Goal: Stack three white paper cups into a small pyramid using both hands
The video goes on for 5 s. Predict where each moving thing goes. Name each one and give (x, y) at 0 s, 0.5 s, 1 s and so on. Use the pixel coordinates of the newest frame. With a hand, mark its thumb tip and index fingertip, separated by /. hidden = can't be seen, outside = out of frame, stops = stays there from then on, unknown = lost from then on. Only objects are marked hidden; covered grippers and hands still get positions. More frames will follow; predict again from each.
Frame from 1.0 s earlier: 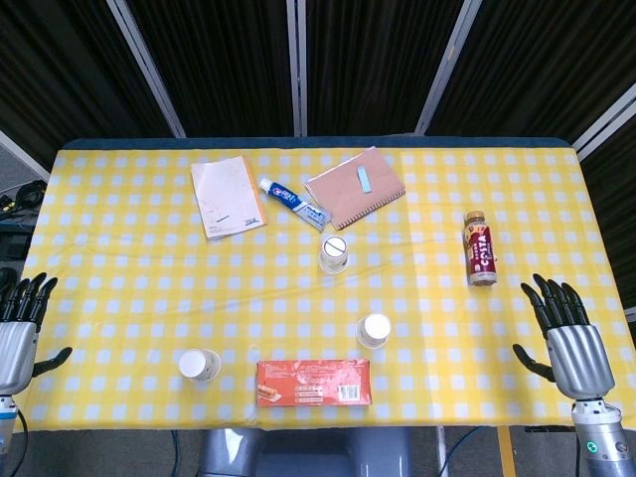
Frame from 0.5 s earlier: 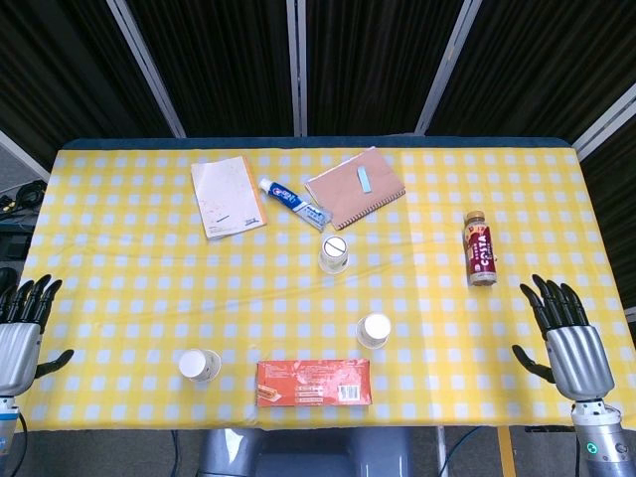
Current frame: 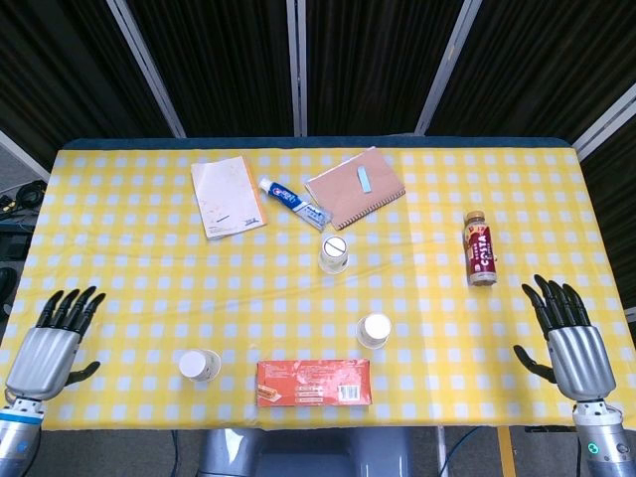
white paper cup: (200, 365) (200, 365) (201, 365) (206, 353) (243, 299) (272, 264) (292, 254) (302, 248) stops
left robot hand: (98, 364)/(104, 294) (152, 376)/(175, 318) (183, 376)/(206, 338) (192, 363)/(210, 332) (229, 307)/(246, 277) (261, 271)/(277, 241) (283, 261)/(298, 232) (286, 263)/(307, 217) (242, 284)/(262, 229) (145, 335)/(151, 275) (114, 348)/(114, 287)
right robot hand: (515, 347)/(523, 285) (518, 346)/(527, 284) (520, 345)/(530, 283) (521, 344)/(532, 282) (535, 337)/(552, 274) (554, 333)/(577, 270) (565, 331)/(592, 269) (565, 332)/(592, 270) (554, 338)/(577, 276) (530, 345)/(542, 282) (460, 357)/(451, 297)

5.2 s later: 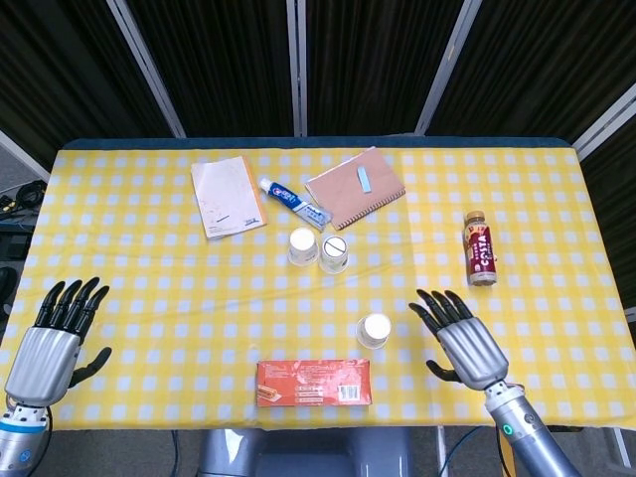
white paper cup: (374, 331) (374, 331) (374, 331) (371, 333) (362, 316) (340, 286) (317, 255) (314, 236) (313, 235) stops
left robot hand: (109, 349)/(108, 287) (110, 350)/(110, 287) (111, 350)/(110, 287) (110, 349)/(109, 287) (109, 348)/(107, 285) (109, 345)/(107, 281) (108, 340)/(107, 275) (107, 336)/(106, 272) (105, 335)/(103, 270) (102, 334)/(99, 270) (99, 334)/(94, 269)
right robot hand: (428, 363)/(409, 304) (397, 352)/(378, 303) (390, 348)/(372, 307) (382, 346)/(368, 314) (372, 328)/(359, 298) (351, 299)/(337, 267) (326, 266)/(314, 235) (321, 246)/(310, 214) (322, 247)/(308, 213) (339, 253)/(322, 208) (360, 258)/(341, 208)

